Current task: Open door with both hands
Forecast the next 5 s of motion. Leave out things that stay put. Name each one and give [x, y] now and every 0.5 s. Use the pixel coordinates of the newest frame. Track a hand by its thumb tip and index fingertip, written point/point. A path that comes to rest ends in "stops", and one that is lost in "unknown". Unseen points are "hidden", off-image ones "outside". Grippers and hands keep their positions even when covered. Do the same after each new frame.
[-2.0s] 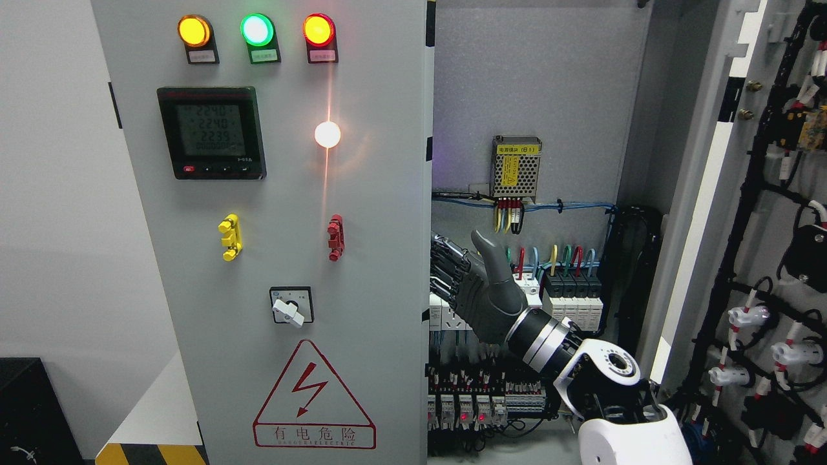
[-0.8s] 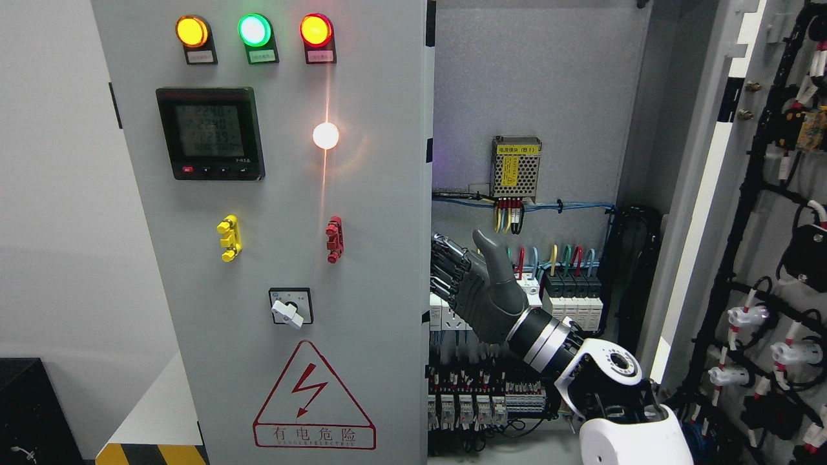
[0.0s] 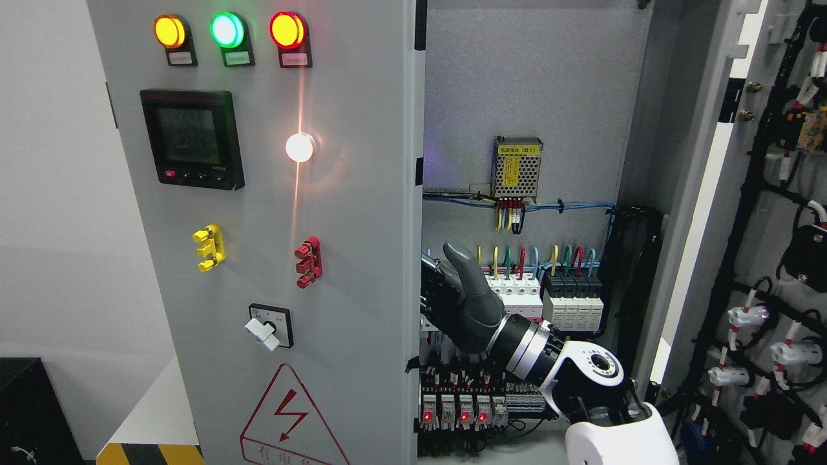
grey cabinet door with meter and indicator lights: [277, 222] [257, 222] [239, 222] [234, 222] [233, 222] [233, 222] [233, 222] [233, 222] [228, 222] [212, 222] [188, 223]
right robot hand: [447, 245]/[394, 243] [458, 243]/[388, 242] [472, 256]/[393, 253] [469, 291]/[383, 287] [461, 321]/[370, 320] [442, 353]/[356, 356] [419, 388]/[346, 396] [405, 409]/[335, 418] [388, 423]/[321, 432] [369, 429]/[300, 436] [346, 433]/[271, 442]

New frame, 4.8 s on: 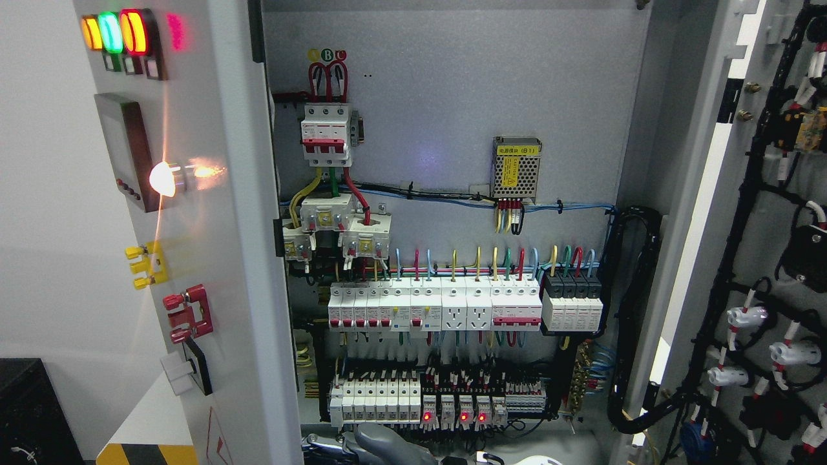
grey cabinet door with meter and indicator lights: [200, 222] [168, 224] [136, 227] [100, 236] [87, 244] stops
right robot hand: [357, 430]/[284, 438] [329, 438]/[250, 450] [301, 448]/[222, 460] [263, 456]/[197, 463] outside outside [267, 450]/[215, 464] [333, 418]/[243, 425] [408, 418]/[324, 407] [459, 447]/[376, 427] [485, 464]/[412, 437]

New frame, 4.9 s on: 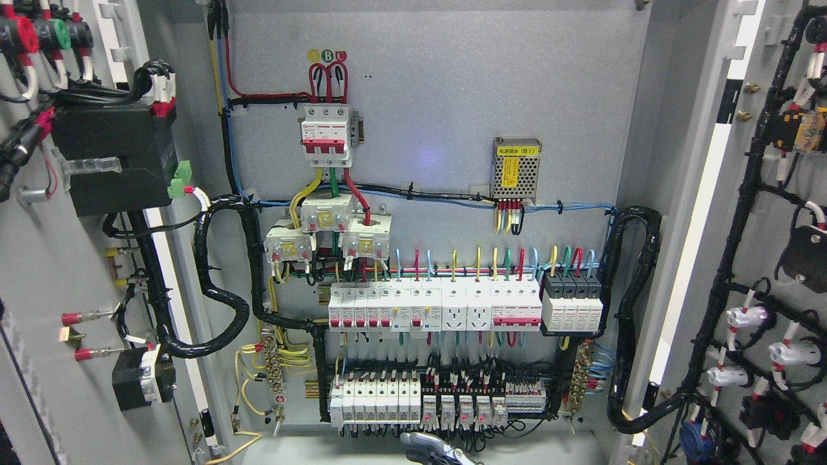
left robot hand: outside outside outside outside outside [252, 461]/[280, 442] [198, 448]/[218, 433] [155, 443]/[175, 428] [111, 438]/[132, 424] [68, 434]/[90, 422] [26, 432]/[50, 420]
right robot hand: [476, 464]/[402, 437] [528, 464]/[460, 437] [580, 464]/[519, 437] [633, 464]/[577, 437] [683, 440]/[642, 421] [730, 420]/[701, 408] [763, 416]/[740, 406] [775, 416]/[751, 406] [787, 416]/[761, 406] [795, 414]/[773, 412] [801, 411]/[785, 423]

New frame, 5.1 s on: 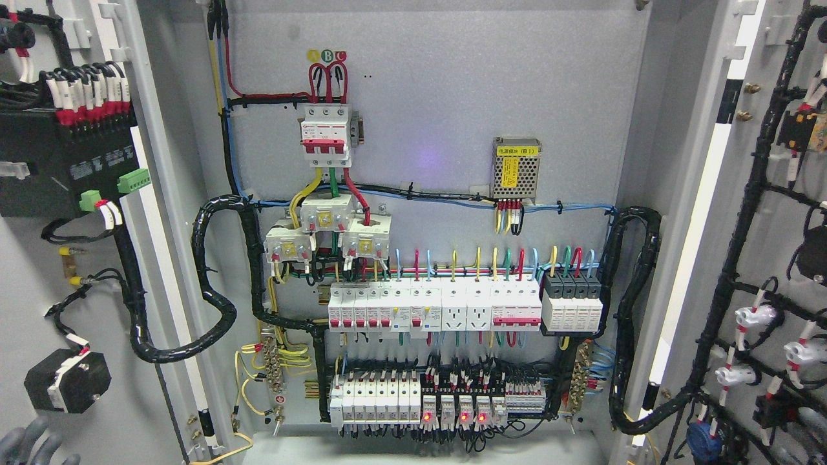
left robot hand: [17, 431]/[41, 420] [0, 452]/[10, 438] outside outside outside outside outside outside outside outside outside

